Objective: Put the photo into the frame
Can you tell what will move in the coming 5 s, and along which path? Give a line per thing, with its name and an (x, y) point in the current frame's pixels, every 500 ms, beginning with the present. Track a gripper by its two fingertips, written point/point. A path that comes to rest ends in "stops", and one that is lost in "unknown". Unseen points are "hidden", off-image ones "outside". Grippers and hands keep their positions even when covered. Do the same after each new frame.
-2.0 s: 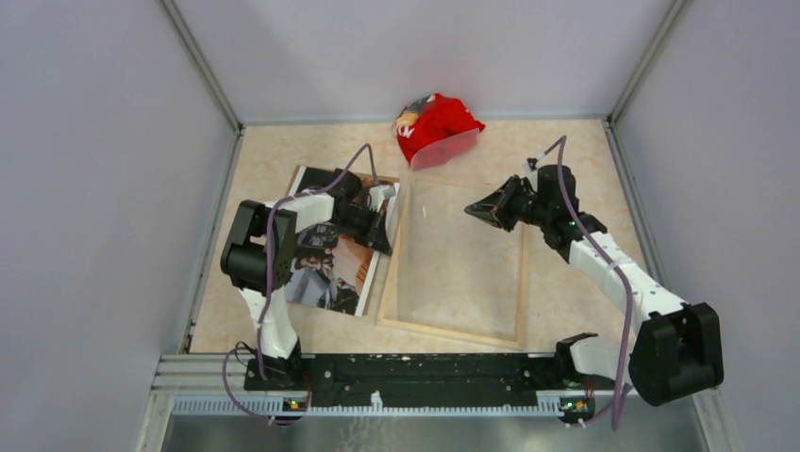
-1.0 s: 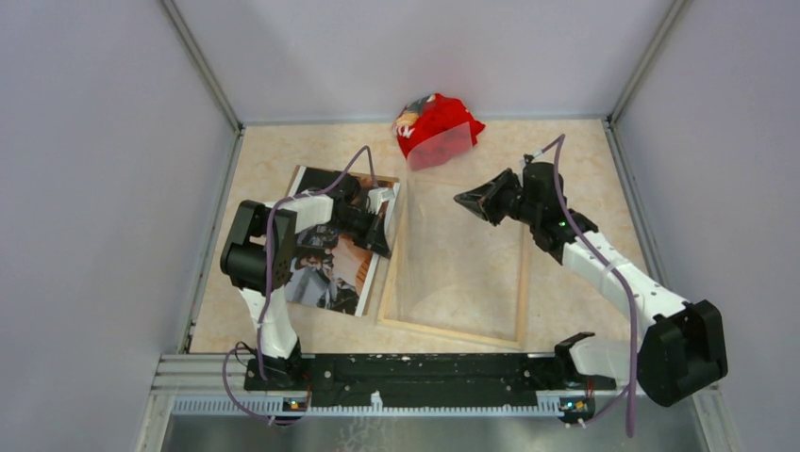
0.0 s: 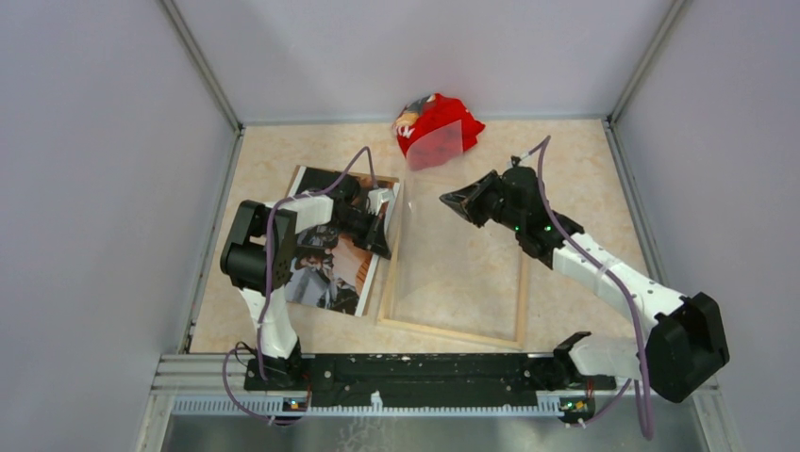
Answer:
clear plastic sheet: (426, 232) (429, 235) (430, 238) (431, 240) (434, 242) (435, 244) (438, 245) (442, 247) (446, 249) (447, 249) (442, 245)
robot's right gripper: (442, 197)/(442, 197) (443, 199)/(443, 199) (445, 200)/(445, 200) (447, 206)/(447, 206) (456, 208)/(456, 208) (458, 214)/(458, 214) (465, 216)/(465, 216) (477, 220)/(477, 220) (487, 224)/(487, 224) (485, 226)/(485, 226) (466, 215)/(466, 215)

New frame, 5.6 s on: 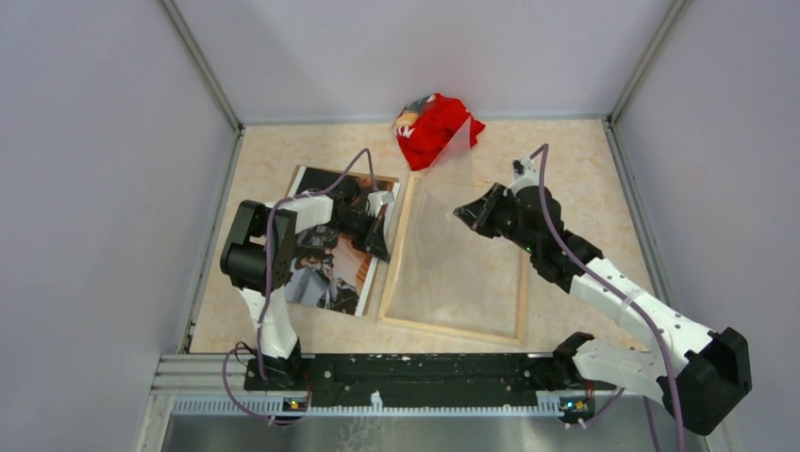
clear plastic sheet: (435, 240) (430, 237) (425, 235) (423, 234) (419, 232) (418, 232) (416, 232) (419, 233) (428, 235) (435, 237) (439, 239)
robot's right gripper: (456, 210)/(456, 210) (444, 205)/(444, 205) (438, 202)/(438, 202) (433, 200)/(433, 200) (429, 194)/(429, 194) (431, 196)/(431, 196) (426, 197)/(426, 197) (430, 198)/(430, 198) (444, 201)/(444, 201) (458, 205)/(458, 205) (461, 206)/(461, 206)

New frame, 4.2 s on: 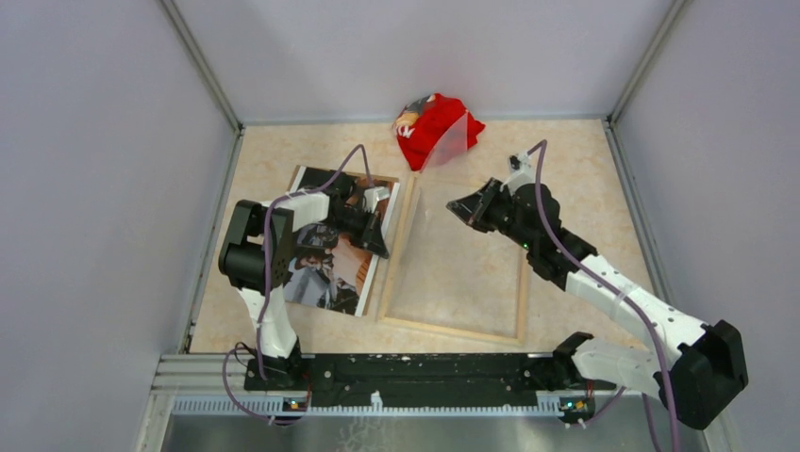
clear plastic sheet: (431, 236) (437, 238) (440, 239) (442, 240) (444, 241) (446, 243) (445, 244) (442, 244) (446, 246) (450, 248) (454, 250)
robot's right gripper: (450, 203)/(450, 203) (459, 205)/(459, 205) (463, 206)/(463, 206) (466, 207)/(466, 207) (473, 210)/(473, 210) (477, 213)/(477, 213) (481, 214)/(481, 214) (470, 214)/(470, 214) (479, 219)/(479, 219) (492, 227)/(492, 227) (495, 230)/(495, 230)

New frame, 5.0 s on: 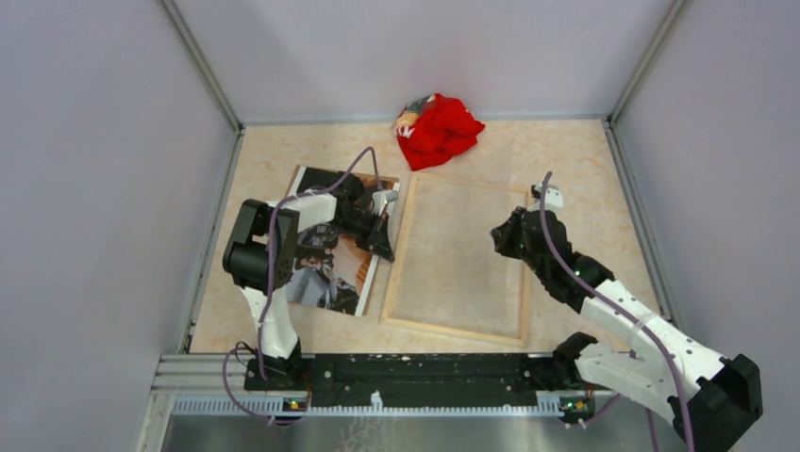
robot's right gripper: (494, 230)/(494, 230) (499, 239)/(499, 239) (500, 246)/(500, 246) (486, 240)/(486, 240) (471, 223)/(471, 223) (474, 225)/(474, 225) (477, 219)/(477, 219) (477, 227)/(477, 227) (486, 241)/(486, 241) (491, 249)/(491, 249) (495, 256)/(495, 256)

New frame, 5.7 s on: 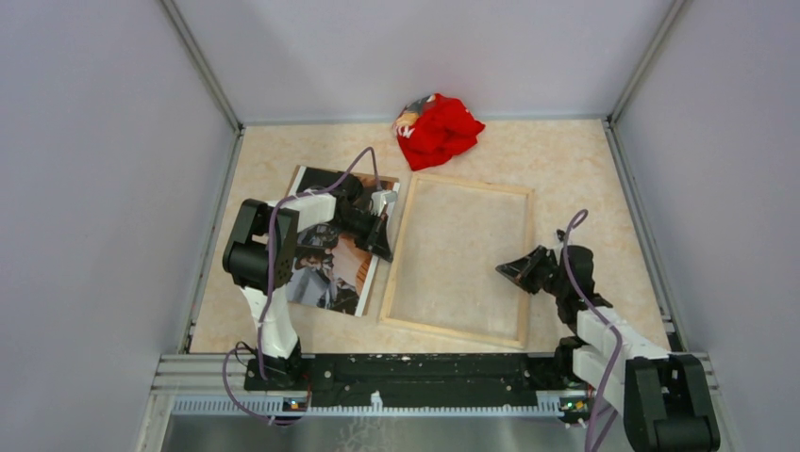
robot's right gripper: (498, 267)/(498, 267) (502, 255)/(502, 255) (502, 254)/(502, 254) (500, 247)/(500, 247) (497, 243)/(497, 243) (499, 248)/(499, 248) (500, 246)/(500, 246) (500, 246)/(500, 246) (498, 254)/(502, 256) (495, 251)/(517, 257) (503, 246)/(531, 254)

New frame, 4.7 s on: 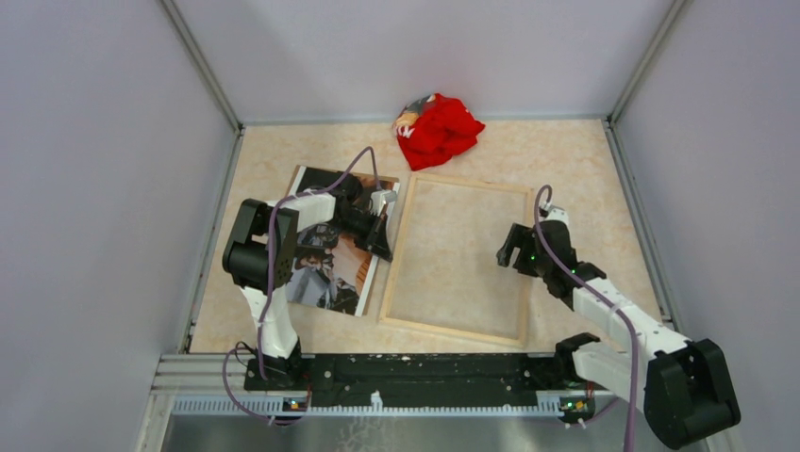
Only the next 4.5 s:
clear plastic sheet: (460, 258) (460, 258) (460, 258) (460, 258) (460, 258) (460, 258) (461, 258) (461, 258) (434, 251) (428, 259)
wooden picture frame: (460, 258) (460, 258) (460, 258) (460, 258) (460, 258) (460, 258) (461, 258) (461, 258) (434, 251) (428, 259)
photo with brown backing board: (334, 240) (334, 240) (334, 240) (334, 240) (334, 240) (334, 240) (321, 236) (308, 231) stops
robot's left gripper: (393, 259)/(393, 259) (393, 259)/(393, 259) (392, 259)/(392, 259) (392, 259)/(392, 259) (393, 260)/(393, 260) (393, 260)/(393, 260) (396, 240)/(396, 240) (406, 215)/(407, 215) (369, 220)/(372, 222) (378, 242)/(379, 243)
robot's right gripper: (499, 253)/(526, 261) (503, 244)/(529, 251) (504, 257)/(527, 265) (501, 253)/(522, 261) (482, 256)/(500, 265) (518, 250)/(541, 266) (495, 286)/(517, 297) (461, 310)/(489, 315) (462, 290)/(489, 294) (459, 276)/(483, 283)

